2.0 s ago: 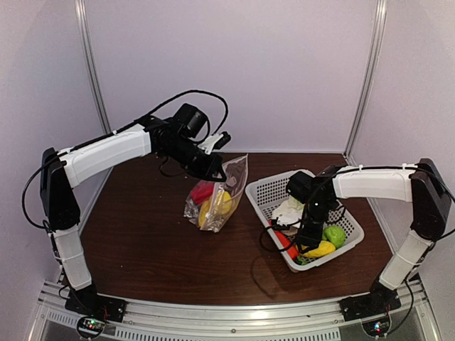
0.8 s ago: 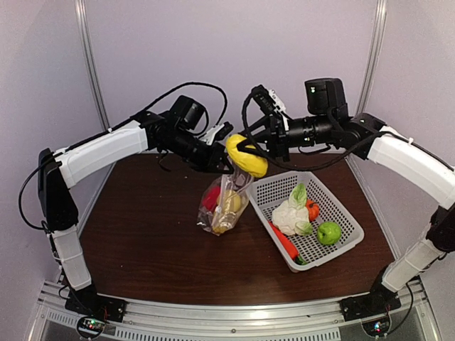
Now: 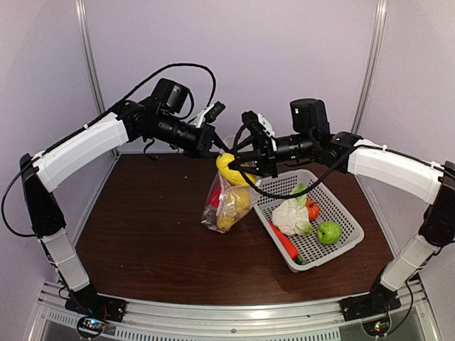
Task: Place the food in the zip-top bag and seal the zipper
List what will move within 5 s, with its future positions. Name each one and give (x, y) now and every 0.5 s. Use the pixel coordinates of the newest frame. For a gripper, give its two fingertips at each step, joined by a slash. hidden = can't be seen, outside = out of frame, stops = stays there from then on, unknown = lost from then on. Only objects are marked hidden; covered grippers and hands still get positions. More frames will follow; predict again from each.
clear zip-top bag: (230, 190) (231, 188) (223, 178) (217, 191) (215, 198) (215, 197) (216, 196) (222, 196) (227, 198) (229, 197) (230, 194)
oblong yellow toy vegetable: (235, 170) (238, 163) (216, 189) (203, 203) (198, 209) (198, 209) (198, 209) (207, 212) (218, 211) (229, 212) (228, 215)
green apple: (328, 233) (328, 233) (328, 233) (328, 233) (328, 233) (328, 233) (326, 221) (300, 167) (257, 165) (244, 169) (239, 187)
red bell pepper: (218, 197) (217, 198) (210, 188) (205, 190) (203, 191) (203, 191) (204, 191) (211, 192) (217, 195) (212, 200) (215, 200)
yellow lemon: (238, 200) (237, 198) (230, 195) (220, 200) (216, 202) (217, 202) (217, 202) (225, 204) (233, 204) (231, 203) (229, 208)
yellow corn cob: (226, 220) (228, 220) (218, 213) (210, 218) (208, 220) (208, 220) (209, 219) (216, 220) (221, 222) (224, 225) (222, 228)
robot's left gripper: (230, 155)/(230, 155) (228, 153)/(228, 153) (216, 152)/(216, 152) (215, 181)/(215, 181) (220, 181)/(220, 181) (220, 180)/(220, 180) (220, 180)/(220, 180) (227, 176)/(228, 176) (233, 173)/(233, 173) (233, 162)/(233, 162) (230, 168)/(230, 168)
robot's right gripper: (230, 165)/(230, 154) (237, 161)/(242, 141) (245, 148)/(257, 127) (291, 175)/(305, 160) (312, 215)/(323, 199) (327, 235)/(337, 218) (328, 235)/(335, 221) (305, 172)/(310, 158) (253, 167)/(256, 157) (252, 176)/(259, 166) (263, 161)/(273, 145)

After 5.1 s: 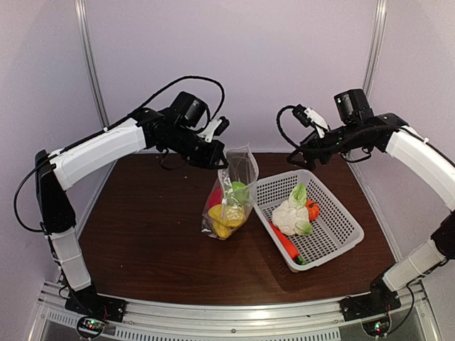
clear zip-top bag: (230, 193) (229, 192) (228, 192) (229, 192) (228, 196) (226, 198) (220, 197) (206, 194) (228, 213) (234, 195) (231, 198)
oblong yellow toy vegetable: (227, 215) (225, 215) (225, 214) (225, 213) (227, 212) (228, 214) (223, 211) (212, 203) (241, 220) (235, 212) (231, 215)
green apple: (237, 194) (235, 193) (235, 192) (235, 192) (236, 191) (234, 193) (226, 188) (212, 181) (228, 202) (235, 192) (232, 191)
white cauliflower with green leaves: (292, 214) (292, 214) (293, 207) (296, 168) (263, 165) (260, 175) (251, 176) (240, 177) (251, 178) (249, 181) (247, 179)
red bell pepper: (217, 200) (215, 198) (215, 198) (215, 198) (214, 198) (209, 198) (201, 194) (185, 187) (207, 225) (221, 190) (214, 198)
yellow lemon: (229, 210) (227, 210) (227, 209) (227, 208) (225, 204) (223, 204) (216, 201) (202, 195) (226, 222) (228, 206) (224, 209)
yellow corn cob: (221, 228) (220, 227) (220, 226) (219, 226) (220, 225) (219, 225) (213, 221) (200, 214) (236, 239) (225, 222) (221, 227)
robot's left gripper: (226, 166)/(227, 166) (225, 166)/(226, 166) (225, 166)/(225, 166) (229, 165)/(229, 165) (235, 164)/(235, 164) (242, 168)/(242, 168) (241, 172)/(242, 172) (243, 165)/(243, 165) stops
robot's right gripper: (287, 161)/(300, 147) (297, 213)/(311, 197) (299, 208)/(301, 206) (311, 156)/(313, 154) (273, 157)/(274, 156) (269, 168)/(271, 167) (247, 178)/(252, 177) (245, 168)/(253, 163) (260, 162)/(270, 152) (268, 185)/(275, 180) (262, 182)/(268, 179)

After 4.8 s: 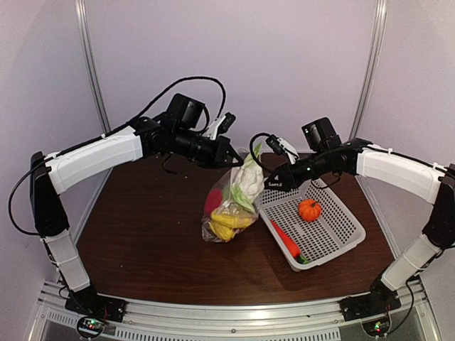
clear zip-top bag: (232, 200) (230, 194) (226, 202) (204, 182) (212, 188) (211, 191) (210, 193) (214, 188) (219, 192) (223, 198) (226, 197)
oblong yellow toy vegetable: (232, 218) (230, 210) (230, 213) (201, 194) (202, 203) (202, 204) (202, 205) (209, 205) (213, 210) (216, 214) (223, 216)
green apple: (232, 193) (231, 186) (233, 197) (212, 181) (218, 190) (218, 191) (219, 193) (226, 192) (231, 197) hidden hidden
white cauliflower with green leaves: (247, 180) (247, 177) (243, 180) (223, 170) (225, 185) (226, 187) (227, 189) (225, 180) (229, 181) (232, 186) (233, 186)
red bell pepper: (215, 202) (213, 191) (205, 205) (188, 174) (202, 182) (203, 182) (204, 183) (207, 184) (211, 189) (209, 192) (214, 186)
yellow lemon: (225, 212) (224, 203) (222, 209) (200, 184) (208, 194) (209, 195) (209, 195) (213, 200) (220, 211) (225, 217) (228, 217)
yellow corn cob: (221, 230) (222, 222) (220, 229) (192, 203) (194, 207) (194, 209) (193, 209) (200, 210) (206, 217) (210, 223) (215, 223)
robot's left gripper: (243, 164)/(243, 164) (242, 163)/(243, 163) (229, 168)/(230, 168) (218, 156)/(218, 156) (221, 165)/(222, 165) (224, 169)/(224, 169) (224, 171)/(225, 171) (214, 154)/(214, 154) (207, 167)/(211, 169) (189, 199)/(206, 209) (208, 217)/(218, 225)
robot's right gripper: (263, 185)/(270, 181) (259, 177)/(262, 176) (258, 162)/(258, 162) (245, 149)/(250, 148) (240, 180)/(248, 177) (238, 172)/(246, 170) (237, 176)/(241, 175) (238, 159)/(238, 159) (240, 171)/(240, 171) (244, 169)/(244, 169) (242, 167)/(242, 167)

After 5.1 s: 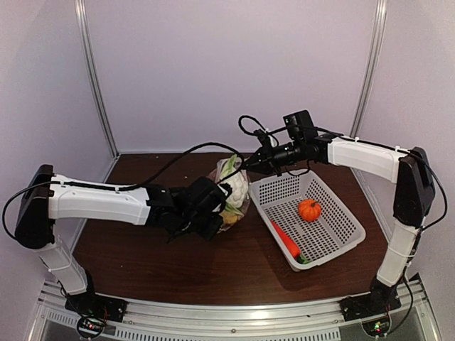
clear zip-top bag: (226, 197) (226, 194) (241, 174) (242, 173) (242, 173) (241, 172) (240, 171) (240, 176) (239, 183) (234, 194) (228, 197)
oblong yellow toy vegetable: (224, 216) (225, 214) (237, 196) (237, 195) (237, 195) (234, 192) (226, 188) (227, 195) (223, 197) (215, 194) (209, 193)
green apple: hidden hidden hidden hidden hidden hidden (239, 173) (243, 181) (242, 185) (240, 187) (239, 185)
white cauliflower with green leaves: (234, 186) (235, 182) (242, 160) (242, 159) (242, 159) (243, 154) (245, 145) (245, 155) (247, 170) (242, 198) (230, 209)
red bell pepper: (215, 185) hidden (250, 178) (250, 178) (250, 178) (251, 176) (254, 173) hidden hidden hidden (250, 200)
yellow lemon: (229, 217) (232, 213) (247, 187) (247, 187) (247, 187) (246, 187) (244, 191) (247, 198) (245, 202) (232, 199) (223, 193)
yellow corn cob: (215, 222) (216, 221) (232, 201) (232, 200) (232, 200) (230, 199) (226, 199) (230, 207) (227, 208) (217, 204) (210, 202)
robot's left gripper: (209, 216)/(218, 223) (215, 181)/(215, 181) (206, 198)/(220, 209) (205, 179)/(219, 188) (218, 183)/(225, 190) (222, 181)/(223, 182) (212, 141)/(213, 141) (213, 172)/(214, 172) stops
robot's right gripper: (242, 168)/(242, 168) (252, 151)/(252, 151) (259, 141)/(259, 141) (259, 142)/(259, 142) (259, 142)/(259, 142) (259, 143)/(259, 143) (267, 128)/(267, 128) (265, 141)/(265, 141) (262, 139)/(277, 137) (255, 163)/(264, 135) (249, 216)/(253, 192)

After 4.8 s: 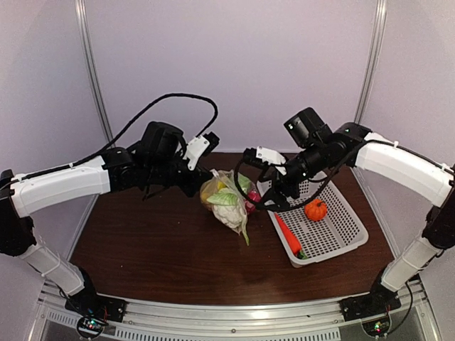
clear zip-top bag: (228, 197) (227, 197) (226, 198) (221, 193) (222, 193) (222, 195) (220, 196) (218, 194) (213, 195) (205, 202) (207, 204)
oblong yellow toy vegetable: (210, 192) (209, 195) (208, 199) (204, 196) (205, 195) hidden hidden hidden hidden (185, 219) (186, 222)
green apple: (240, 184) (237, 185) (235, 187) hidden hidden hidden hidden hidden hidden (207, 215) (208, 215)
white cauliflower with green leaves: (230, 210) (231, 208) (232, 205) (232, 197) (231, 198) (226, 203) (222, 206) (221, 204) (221, 201) (222, 194) (226, 194)
red bell pepper: (250, 200) hidden hidden (242, 197) (243, 197) (242, 201) (239, 204) (237, 203) (237, 202) (225, 232) (226, 233)
yellow lemon: (223, 190) (223, 197) (223, 202) (221, 208) (221, 209) hidden hidden (212, 209) (209, 213) (207, 229) (208, 235)
yellow corn cob: (210, 200) (210, 204) (210, 208) (204, 207) hidden hidden hidden hidden hidden (187, 233) (188, 239)
robot's left gripper: (211, 175)/(211, 176) (215, 174)/(216, 174) (216, 173)/(216, 173) (181, 179)/(195, 182) (208, 197)/(215, 197) (213, 192)/(213, 192) (209, 193)/(210, 193) (206, 197)/(213, 197) (212, 193)/(212, 193) (210, 167)/(211, 167) (223, 173)/(223, 173)
robot's right gripper: (257, 207)/(260, 180) (236, 207)/(242, 182) (232, 198)/(236, 189) (232, 187)/(235, 183) (231, 186)/(234, 183) (230, 186)/(233, 183) (220, 195)/(225, 189) (222, 187)/(224, 186) (218, 189)/(227, 183) (232, 158)/(239, 155) (229, 171)/(235, 169)

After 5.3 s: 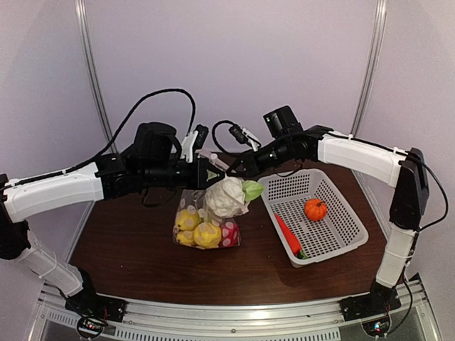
clear zip-top bag: (208, 203) (220, 195) (225, 161) (235, 183) (228, 187) (226, 188) (225, 189) (226, 190) (229, 191) (230, 191) (232, 190)
oblong yellow toy vegetable: (187, 220) (201, 201) (203, 163) (219, 196) (211, 201) stops
green apple: (210, 215) (235, 210) (235, 187) (250, 203) (242, 207) (240, 209) (239, 211) (240, 212) stops
white cauliflower with green leaves: (229, 196) (228, 187) (224, 160) (234, 183) (227, 188) (225, 190) (224, 191) stops
small orange pumpkin: (316, 210) (316, 210) (317, 210) (317, 210) (317, 210) (317, 210) (318, 210) (315, 190) (278, 141) (243, 156) (244, 191)
red bell pepper: (227, 234) (229, 232) (216, 204) (233, 219) (224, 224) (222, 226) (221, 228) stops
yellow lemon: (207, 235) (209, 220) (205, 182) (221, 204) (212, 208) stops
yellow corn cob: (188, 238) (199, 213) (202, 170) hidden hidden hidden hidden hidden hidden hidden hidden
robot's left gripper: (223, 175)/(224, 175) (210, 178)/(211, 178) (216, 123)/(216, 123) (212, 154)/(213, 154) (214, 150)/(215, 150) (211, 153)/(212, 153) (213, 154)/(214, 154) (216, 156)/(216, 156) (222, 155)/(223, 155) stops
robot's right gripper: (228, 173)/(231, 173) (237, 149)/(237, 149) (253, 117)/(253, 117) (255, 147)/(261, 144) (300, 196)/(309, 187) (308, 205)/(320, 191) (309, 213)/(322, 198) (307, 192)/(318, 181) (262, 142)/(266, 133) (241, 155)/(244, 143) (262, 157)/(270, 141)

